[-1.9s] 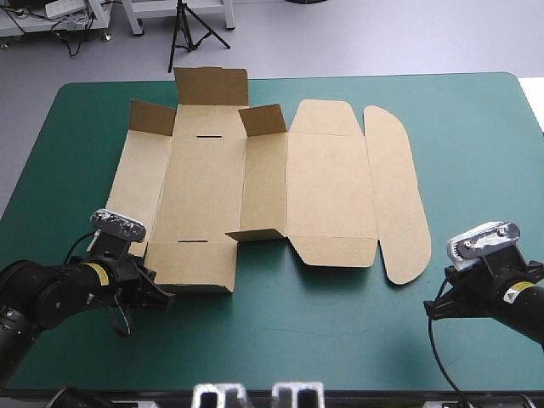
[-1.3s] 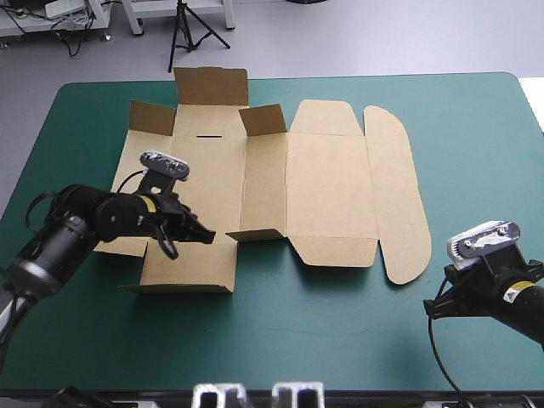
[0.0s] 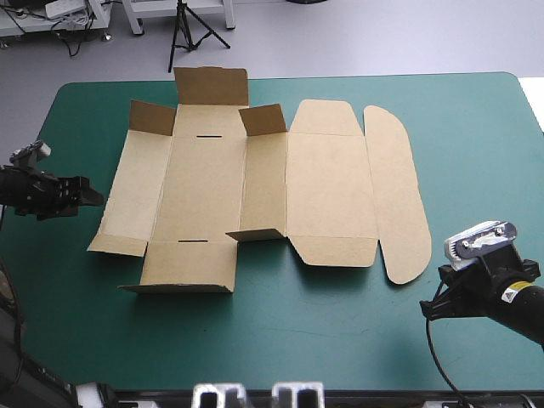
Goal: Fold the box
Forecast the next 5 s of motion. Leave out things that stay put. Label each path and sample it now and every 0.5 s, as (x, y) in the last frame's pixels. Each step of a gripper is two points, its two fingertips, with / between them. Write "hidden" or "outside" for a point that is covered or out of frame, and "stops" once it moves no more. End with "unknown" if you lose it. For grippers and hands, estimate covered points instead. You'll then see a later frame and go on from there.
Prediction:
brown cardboard box: (266, 185) (266, 185) (268, 185) (285, 194) (305, 212) (306, 235) (317, 232) (309, 250) (304, 250) (304, 247) (301, 244)
left gripper: (104, 200)/(97, 205) (129, 206)/(120, 213) (146, 210)/(142, 214) (162, 202)/(158, 205) (195, 140)/(191, 137) (224, 128)/(223, 123) (243, 121)/(243, 115) (254, 161)/(254, 155) (258, 156)/(258, 149) (258, 151)/(258, 144) (254, 150)/(254, 144)
right gripper: (445, 278)/(452, 275) (445, 275)/(452, 272) (445, 274)/(451, 270) (445, 274)/(451, 270) (447, 259)/(454, 256) (458, 203)/(464, 200) (469, 150)/(476, 147) (456, 122)/(463, 119) (434, 98)/(441, 96) (401, 113)/(406, 115) (384, 152)/(389, 155)

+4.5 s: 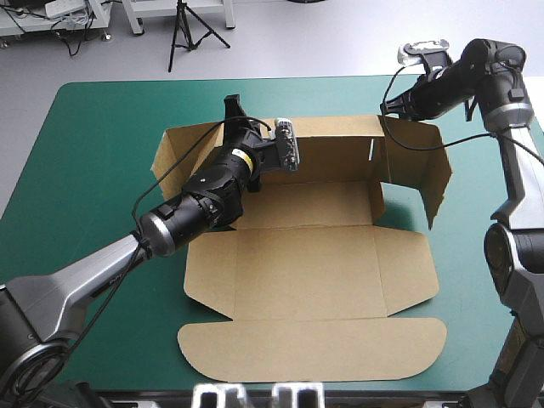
brown cardboard box: (304, 247) (301, 244) (299, 246) (298, 248) (296, 251) (296, 250) (296, 250) (305, 253) (320, 259) (330, 265) (340, 270)
left gripper: (258, 150)/(258, 144) (253, 150)/(253, 144) (253, 153)/(253, 146) (253, 156)/(253, 149) (253, 159)/(253, 151) (253, 158)/(253, 151) (253, 161)/(253, 148) (272, 179)/(272, 157) (292, 201)/(290, 174) (215, 181)/(217, 164) (139, 160)/(143, 154)
right gripper: (400, 114)/(405, 116) (384, 154)/(388, 157) (376, 171)/(380, 175) (369, 188)/(372, 192) (362, 205)/(364, 209) (348, 193)/(352, 198) (356, 179)/(366, 178) (364, 176)/(378, 170) (366, 176)/(377, 171) (373, 176)/(384, 172) (380, 176)/(390, 173)

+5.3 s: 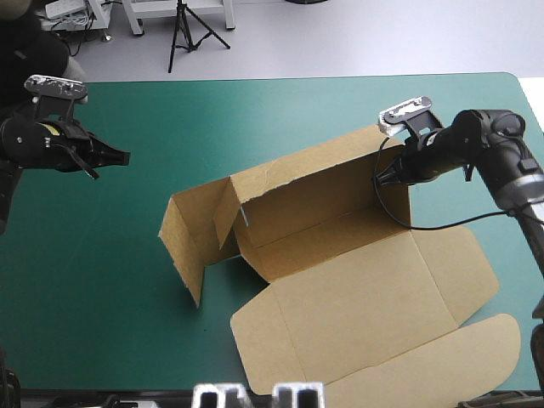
brown cardboard box: (346, 274) (342, 270) (339, 266) (338, 265) (338, 265) (338, 246) (332, 213) (325, 185) (324, 168) (332, 169) (332, 174)
left gripper: (88, 146)/(94, 148) (99, 152)/(105, 154) (109, 158)/(115, 159) (113, 158)/(119, 159) (116, 158)/(122, 160) (116, 157)/(122, 158) (122, 148)/(127, 151) (136, 140)/(137, 144) (164, 133)/(164, 137) (202, 128)/(202, 133) (221, 125)/(221, 131)
right gripper: (385, 176)/(394, 174) (375, 149)/(388, 147) (366, 123)/(381, 120) (365, 160)/(389, 154) (366, 187)/(380, 182) (369, 168)/(379, 165) (378, 134)/(387, 133) (388, 104)/(397, 106) (394, 87)/(402, 90) (394, 93)/(402, 96) (386, 100)/(394, 101)

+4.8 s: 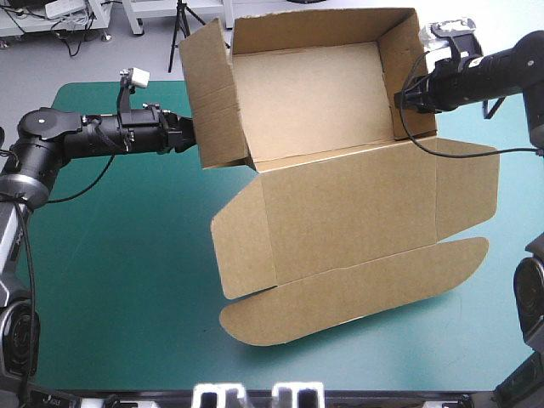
brown cardboard box: (338, 171) (326, 176) (319, 174) (319, 172) (308, 209) (298, 238) (292, 253) (288, 268) stops
left gripper: (218, 127)/(218, 132) (222, 122)/(222, 128) (225, 112)/(224, 123) (241, 112)/(230, 129) (228, 150)/(212, 161) (213, 178)/(198, 181) (213, 188)/(203, 189) (219, 197)/(211, 197) (221, 197)/(213, 196) (233, 191)/(215, 187) (204, 185)/(183, 182)
right gripper: (394, 99)/(403, 101) (377, 101)/(385, 101) (371, 101)/(380, 101) (372, 100)/(380, 100) (350, 124)/(359, 123) (337, 150)/(345, 148) (339, 177)/(348, 176) (342, 202)/(352, 200) (344, 204)/(353, 202) (343, 193)/(363, 188) (341, 187)/(368, 180)

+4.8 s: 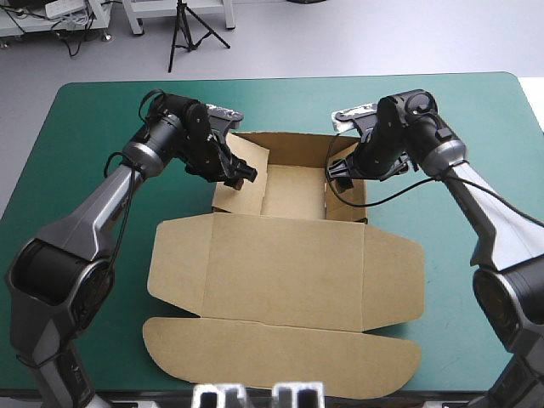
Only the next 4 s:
brown cardboard box: (286, 269) (286, 269) (286, 269) (319, 249) (399, 211) (453, 216) (461, 213) stops
left gripper: (240, 187)/(216, 181) (158, 183)/(141, 183) (106, 207)/(100, 211) (113, 264)/(122, 267) (114, 262)/(123, 265) (115, 260)/(123, 263) (116, 257)/(124, 260) (119, 254)/(128, 257) (122, 253)/(130, 257)
right gripper: (342, 187)/(369, 180) (340, 186)/(368, 179) (342, 189)/(364, 183) (373, 170)/(382, 168) (446, 128)/(455, 126) (523, 147)/(531, 146) (523, 145)/(542, 145) outside (456, 93)/(480, 88)

